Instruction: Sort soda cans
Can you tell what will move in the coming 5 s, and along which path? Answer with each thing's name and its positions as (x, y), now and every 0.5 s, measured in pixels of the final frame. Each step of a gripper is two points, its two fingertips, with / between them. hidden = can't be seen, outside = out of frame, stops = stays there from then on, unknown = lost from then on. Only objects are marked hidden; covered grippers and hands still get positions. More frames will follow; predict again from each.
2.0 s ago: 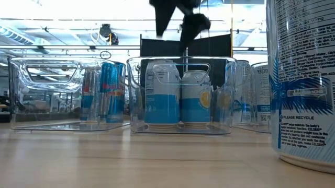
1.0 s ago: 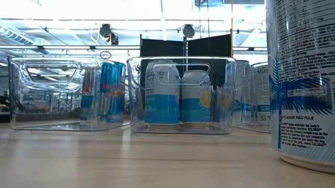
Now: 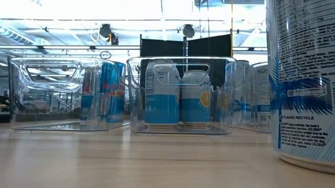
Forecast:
white Celsius can: (309, 73) (260, 34) (240, 20) (261, 43) (282, 66) (284, 79) (279, 89) (277, 89) stops
right gripper: outside outside outside outside (274, 51)/(297, 49) (271, 59)/(295, 56) (267, 67)/(291, 64) (266, 66)/(290, 64) (270, 66)/(294, 66) (299, 27)/(320, 40) outside

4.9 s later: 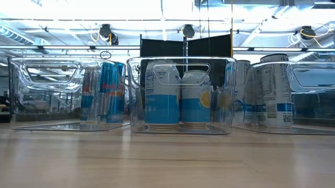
white Celsius can: hidden hidden hidden hidden (291, 13) (274, 29) (254, 55) (248, 72) (247, 83) (247, 88) (248, 90)
right gripper: outside outside outside outside outside (270, 13)/(289, 19) (250, 39)/(269, 42) (242, 57)/(262, 59) (239, 68)/(260, 68) (238, 69)/(261, 70) (244, 34)/(270, 45)

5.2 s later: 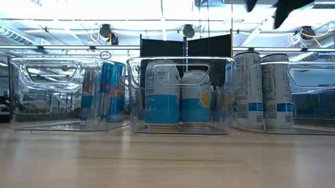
blue and silver Red Bull can: hidden hidden hidden hidden hidden hidden hidden (269, 53) (211, 63) (229, 76) (214, 74)
right gripper: (249, 12)/(276, 29) outside outside outside outside outside outside outside (197, 6)/(240, 13) (207, 16)/(251, 21) (193, 12)/(240, 24)

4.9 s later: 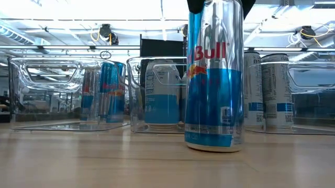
blue and silver Red Bull can: (215, 74) (211, 75) (211, 75) (211, 75) (218, 75) (225, 74) (226, 74) (226, 74) (215, 64) (159, 21) (128, 42)
left gripper: outside outside outside outside (225, 21)/(214, 30) (229, 7)/(216, 21) (231, 7)/(216, 23) (236, 19)/(218, 37) (243, 8)/(220, 32) outside outside
right gripper: (195, 14)/(240, 22) (188, 7)/(240, 31) outside outside outside outside outside outside outside outside outside

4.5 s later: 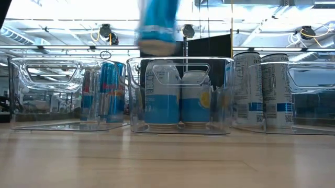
blue and silver Red Bull can: (159, 21) (128, 42) (97, 63) (81, 83) (80, 87) (81, 91) stops
left gripper: outside outside outside (89, 64)/(74, 63) (89, 69)/(74, 68) (90, 72)/(75, 70) (91, 60)/(81, 60) (96, 16)/(92, 33) (98, 2)/(94, 20) (98, 0)/(94, 15) (98, 0)/(94, 15)

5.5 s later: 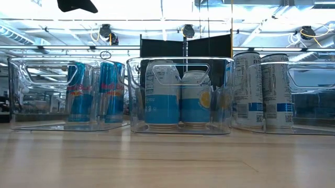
blue and silver Red Bull can: hidden hidden (305, 27) (201, 22) (135, 18) (182, 33) (235, 50) (275, 65) (277, 76) (280, 75) (280, 76)
left gripper: (100, 0)/(96, 13) (106, 0)/(102, 6) (104, 0)/(101, 4) (99, 0)/(96, 7) (84, 0)/(83, 8) (84, 4)/(87, 20) (99, 21)/(100, 30) (114, 37)/(112, 38) (118, 36)/(114, 38) (119, 36)/(115, 38) (136, 17)/(132, 18)
right gripper: outside outside outside (175, 0)/(193, 8) (146, 0)/(160, 12) (189, 0)/(197, 17) (237, 23)/(237, 37) (271, 47)/(267, 57) (268, 43)/(268, 55) (273, 20)/(274, 36) outside

